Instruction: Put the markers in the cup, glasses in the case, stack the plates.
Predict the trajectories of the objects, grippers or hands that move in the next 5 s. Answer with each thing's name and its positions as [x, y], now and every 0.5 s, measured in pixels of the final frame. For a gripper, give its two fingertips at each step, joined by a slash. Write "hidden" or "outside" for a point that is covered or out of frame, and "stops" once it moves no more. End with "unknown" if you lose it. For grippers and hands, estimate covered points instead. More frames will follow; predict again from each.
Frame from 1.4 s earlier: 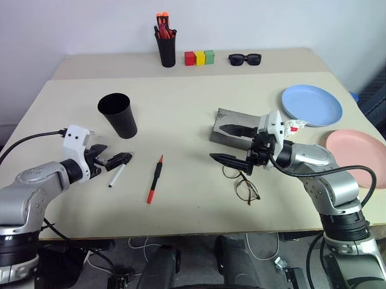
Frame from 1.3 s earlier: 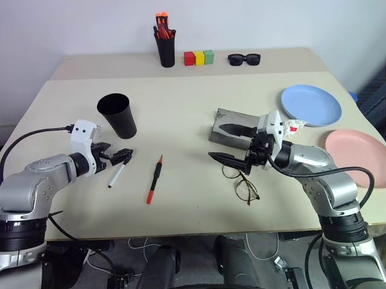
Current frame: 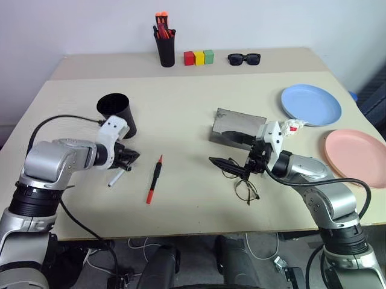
white marker: [121, 171] [128, 104] [95, 59] [105, 95] [117, 120] hidden hidden hidden hidden hidden hidden
orange and black marker: [155, 179] [155, 179] [155, 179] [155, 179] [155, 179] [155, 179] [155, 179] [155, 179] [155, 158] [134, 112] [98, 60]
left gripper: [140, 155]/[135, 154] [138, 81]/[133, 79] [95, 29]/[88, 27] [103, 61]/[92, 59] [127, 75]/[98, 66] [166, 126]/[145, 114] [172, 162]/[149, 154] [166, 169]/[152, 163] [162, 148]/[157, 146] [138, 102]/[133, 101] [98, 49]/[91, 49]
right gripper: [209, 158]/[221, 133] [210, 149]/[224, 124] [212, 137]/[227, 112] [212, 137]/[226, 111] [212, 138]/[227, 112] [221, 144]/[232, 118] [227, 145]/[238, 120] [226, 143]/[239, 119] [226, 142]/[239, 117] [226, 138]/[239, 114] [226, 132]/[238, 110]

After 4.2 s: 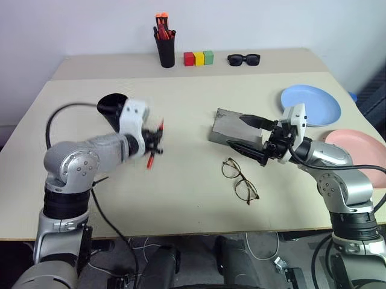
orange and black marker: [156, 144] [119, 91] [100, 70] [103, 87] hidden [124, 116] stops
gray glasses case: [237, 130] [237, 130] [237, 130] [237, 130] [237, 130] [237, 130] [237, 130] [237, 130] [237, 131] [224, 128] [204, 136]
left gripper: [162, 134]/[158, 132] [122, 81]/[116, 80] [101, 59]/[92, 58] [119, 76]/[102, 69] [167, 90]/[144, 73] [198, 114]/[184, 93] [198, 126]/[184, 106] [220, 140]/[209, 121] [233, 152]/[225, 131] [222, 145]/[218, 138] [197, 152]/[195, 147]
right gripper: [226, 141]/[239, 117] [226, 136]/[238, 112] [226, 132]/[238, 110] [226, 132]/[239, 110] [230, 133]/[244, 111] [235, 132]/[251, 112] [232, 132]/[248, 112] [236, 135]/[253, 116] [240, 136]/[259, 118] [240, 135]/[258, 115] [238, 134]/[255, 115]

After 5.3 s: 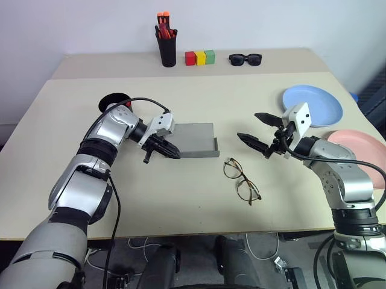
gray glasses case: [192, 141] [189, 141] [189, 141] [189, 141] [189, 141] [189, 141] [189, 142] [187, 142] [204, 149] [201, 164] [201, 165]
round-framed eyeglasses: [240, 180] [240, 180] [240, 179] [228, 161] [212, 138] [197, 114] [183, 137] [192, 144] [209, 157] [203, 163] [202, 163]
left gripper: [180, 158]/[180, 153] [183, 157]/[188, 133] [165, 173]/[164, 146] [162, 174]/[158, 146] [161, 172]/[155, 145] [160, 171]/[152, 143] [159, 178]/[150, 151] [159, 176]/[150, 149] [161, 178]/[153, 149] [162, 175]/[153, 146] [170, 150]/[163, 133]
right gripper: [237, 134]/[254, 114] [232, 142]/[249, 124] [235, 179]/[252, 160] [224, 158]/[238, 146] [211, 135]/[220, 127] [198, 111]/[201, 108] [183, 134]/[186, 131] [191, 141]/[194, 138] [206, 152]/[209, 149] [203, 163]/[204, 155] [205, 162]/[211, 141]

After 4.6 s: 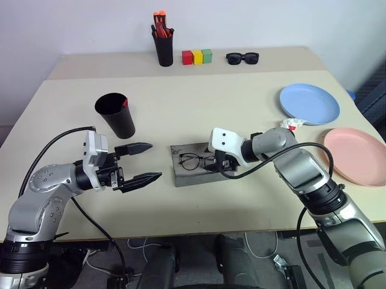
gray glasses case: [201, 164] [201, 165] [201, 165] [203, 168] [205, 175] [206, 179] stops
round-framed eyeglasses: [202, 163] [202, 163] [202, 163] [203, 166] [204, 172] hidden hidden hidden hidden hidden hidden
pink plate: [360, 158] [360, 158] [360, 158] [360, 158] [360, 158] [360, 158] [359, 157] [370, 128] [345, 97] [317, 98] [311, 102]
left gripper: [162, 173]/[153, 145] [172, 144]/[165, 130] [183, 130]/[178, 126] [192, 144]/[189, 142] [199, 156]/[196, 153] [199, 149]/[195, 139] [196, 143]/[188, 120] [196, 139]/[188, 114] [194, 139]/[183, 115] stops
right gripper: [203, 168]/[205, 151] [205, 161]/[213, 138] [208, 163]/[218, 137] [210, 169]/[219, 143] [210, 159]/[222, 134] [250, 143]/[267, 126] [311, 145]/[328, 138] [336, 134]/[341, 129] [317, 101]/[321, 97] [283, 110]/[293, 104] [267, 126]/[285, 117]

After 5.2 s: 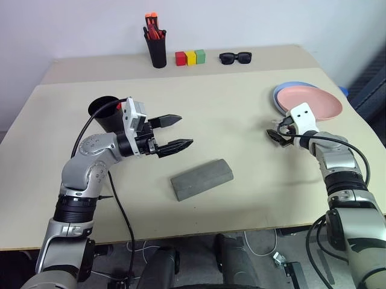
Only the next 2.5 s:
pink plate: [310, 103] [310, 103] [315, 97] stops
blue plate: [303, 102] [303, 102] [314, 100] stops
crumpled white and red paper: [286, 126] [289, 107] [310, 88] [307, 91] stops
left gripper: [194, 140]/[182, 117] [193, 140]/[182, 116] [194, 140]/[183, 116] [193, 139]/[181, 116] [182, 140]/[169, 118] [169, 148]/[157, 125]
right gripper: [267, 130]/[283, 120] [284, 107]/[290, 102] [303, 87]/[309, 82] [300, 95]/[321, 86] [267, 107]/[287, 92] [236, 126]/[246, 107]

